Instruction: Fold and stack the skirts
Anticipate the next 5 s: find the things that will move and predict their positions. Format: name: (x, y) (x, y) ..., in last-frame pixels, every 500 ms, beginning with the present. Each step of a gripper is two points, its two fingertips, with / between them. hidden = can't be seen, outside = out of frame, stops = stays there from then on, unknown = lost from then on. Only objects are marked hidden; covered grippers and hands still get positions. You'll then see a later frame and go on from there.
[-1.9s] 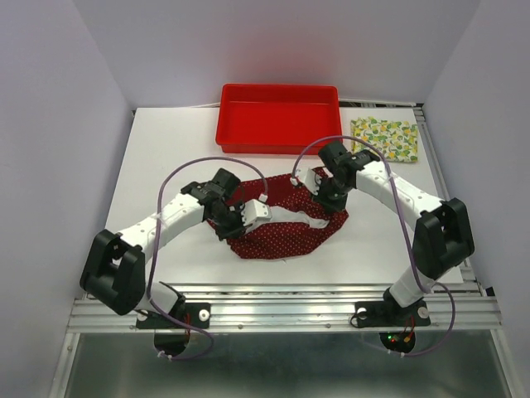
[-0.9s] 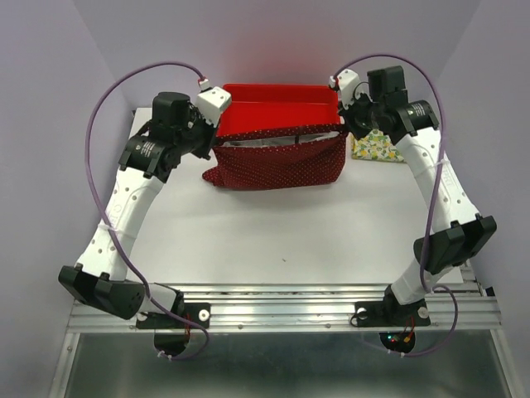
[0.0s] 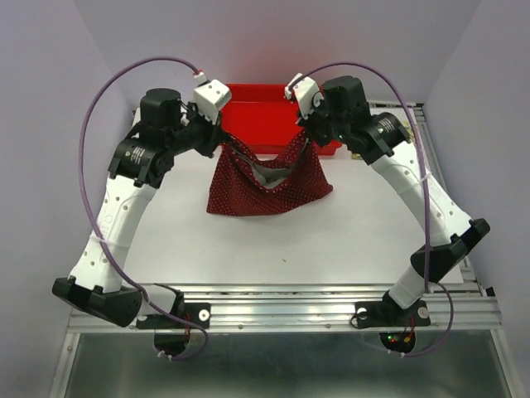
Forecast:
red polka-dot skirt: (265, 181) (265, 139) (268, 137) (272, 136) (269, 117) (265, 106) (264, 140) (267, 178) (257, 201) (253, 207) (253, 209)
robot's left gripper: (225, 134)/(225, 134) (184, 106)/(184, 106) (180, 119)/(180, 119) (187, 91)/(187, 91) (178, 4)/(178, 4) (206, 138)/(206, 138) (203, 155)/(203, 155) (208, 221)/(208, 221) (195, 219)/(202, 242) (198, 218)/(203, 226) (195, 219)/(200, 223)
robot's right gripper: (314, 125)/(314, 125) (351, 84)/(351, 84) (363, 86)/(363, 86) (351, 71)/(351, 71) outside (336, 114)/(336, 114) (339, 135)/(339, 135) (337, 209)/(337, 209) (343, 240)/(348, 213) (318, 214)/(324, 201) (320, 220)/(323, 213)

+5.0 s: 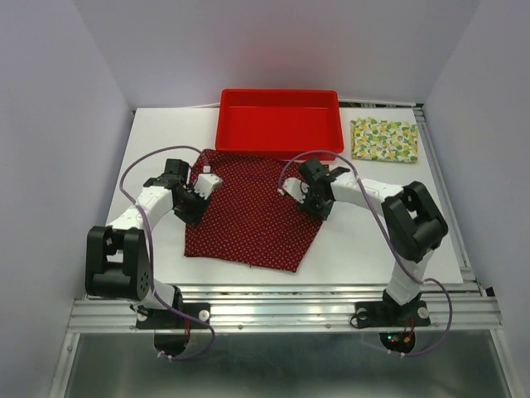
red polka-dot skirt: (253, 209) (261, 232) (267, 230) (267, 234) (268, 234) (273, 237) (277, 243) (277, 243) (277, 242) (277, 240) (276, 223)
robot's left gripper: (195, 219)/(200, 223) (198, 217)/(202, 220) (226, 193)/(226, 193) (236, 175)/(241, 181) (227, 200)/(231, 204) (239, 205)/(242, 210) (233, 186)/(239, 196) (231, 168)/(237, 178) (230, 171)/(236, 182) (233, 188)/(233, 188) (223, 158)/(223, 158)
robot's right gripper: (320, 220)/(323, 213) (298, 237)/(299, 230) (335, 243)/(337, 237) (308, 278)/(308, 272) (303, 215)/(305, 210) (315, 235)/(317, 231) (321, 202)/(324, 195) (329, 188)/(335, 178) (332, 187)/(337, 177) (334, 184)/(334, 184) (333, 147)/(333, 147)

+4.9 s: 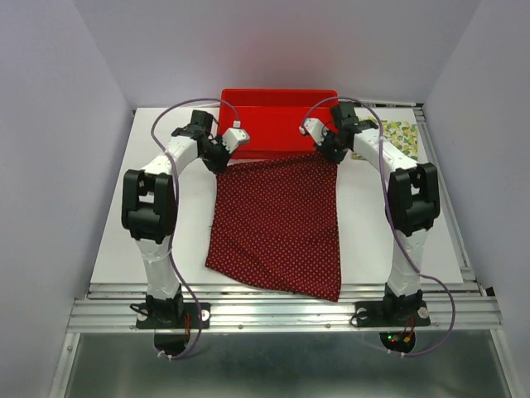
red polka-dot skirt: (277, 226) (272, 214) (268, 215) (268, 225) (269, 226) (267, 225) (283, 212) (287, 212) (289, 214) stops
robot's left gripper: (225, 169)/(225, 169) (219, 152)/(219, 152) (207, 175)/(207, 175) (208, 226)/(210, 232) (209, 228)/(212, 243) (207, 232)/(209, 238) (240, 241)/(240, 246) (293, 227)/(290, 248) (243, 229)/(235, 250) (241, 233)/(231, 248) (241, 244)/(241, 244)
robot's right gripper: (333, 158)/(333, 158) (336, 140)/(336, 140) (332, 177)/(332, 177) (326, 233)/(328, 225) (320, 233)/(323, 222) (317, 243)/(321, 235) (323, 194)/(328, 188) (325, 187)/(333, 178) (309, 216)/(315, 209) stops

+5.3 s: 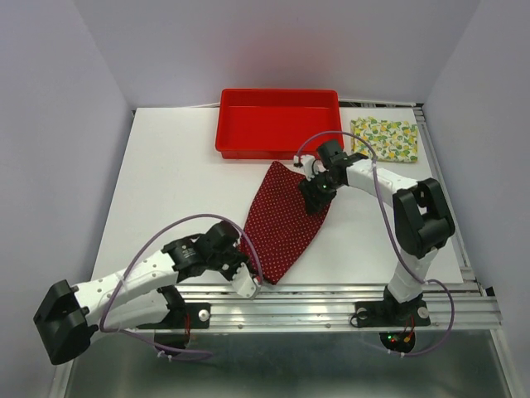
red polka-dot skirt: (284, 221) (287, 222) (289, 220) (290, 222) (291, 225) (286, 232) (280, 239) (277, 242) (277, 237) (276, 232) (273, 230)
robot's left gripper: (243, 258)/(243, 258) (242, 260)/(233, 273) (241, 259)/(241, 259) (248, 264)/(248, 264) (259, 266)/(259, 266) (264, 249)/(264, 249) (263, 243)/(263, 243) (263, 246)/(263, 246) (265, 227)/(265, 227) (266, 205)/(266, 205) (266, 198)/(266, 198)
robot's right gripper: (307, 213)/(314, 206) (300, 214)/(308, 208) (301, 218)/(308, 212) (301, 211)/(308, 205) (285, 193)/(294, 188) (273, 204)/(280, 200) (265, 229)/(271, 223) (274, 188)/(281, 183) (276, 204)/(278, 203) (276, 208)/(277, 207) (276, 209)/(277, 209)

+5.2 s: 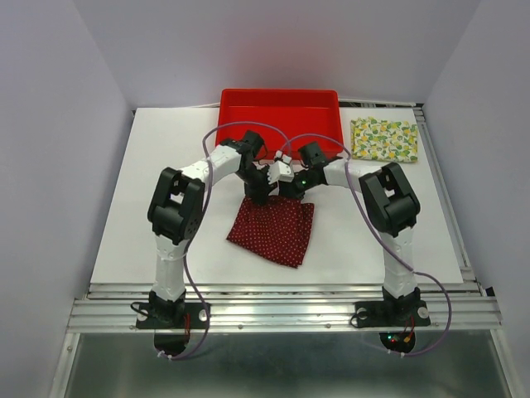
red polka-dot skirt: (272, 230) (272, 231) (272, 231) (272, 231) (277, 219) (278, 215) stops
robot's left gripper: (264, 201)/(265, 203) (255, 163)/(261, 178) (257, 194)/(267, 208) (254, 199)/(260, 202) (229, 153)/(251, 167) (272, 194)/(278, 214) (293, 236)/(292, 253) (306, 235)/(306, 246) (306, 234)/(306, 234) stops
robot's right gripper: (275, 209)/(277, 208) (281, 188)/(285, 186) (289, 193)/(294, 191) (290, 230)/(294, 228) (286, 188)/(303, 181) (314, 195)/(335, 200) (312, 209)/(331, 218) (310, 213)/(329, 221) (306, 219)/(321, 226) (299, 216)/(311, 229) (295, 207)/(302, 217)

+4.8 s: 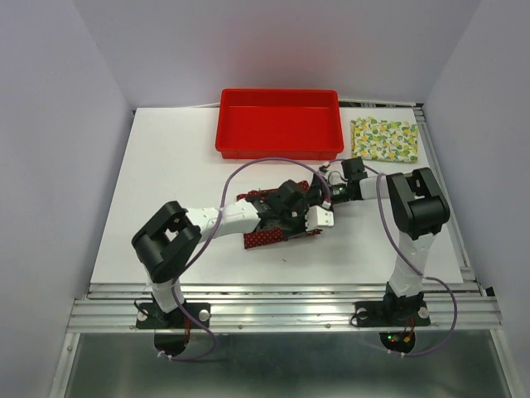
red polka-dot skirt: (278, 215) (281, 216) (298, 200) (311, 165) (323, 138) (337, 114) (359, 118) (370, 131) (373, 134) (383, 129) (383, 133)
robot's left gripper: (305, 235)/(305, 235) (306, 233)/(306, 233) (300, 210)/(303, 225) (274, 200)/(280, 217) (273, 204)/(278, 220) (274, 207)/(280, 223) (275, 209)/(280, 224) (274, 209)/(280, 224) (273, 209)/(279, 225) (273, 210)/(279, 225) (261, 198)/(273, 220)
robot's right gripper: (296, 209)/(304, 220) (292, 213)/(298, 218) (307, 196)/(307, 196) (327, 168)/(327, 168) (332, 131)/(332, 131) (347, 103)/(347, 103) (375, 106)/(375, 106) (385, 132)/(385, 132) (384, 133)/(384, 133) (393, 131)/(402, 132) (389, 132)/(411, 133)

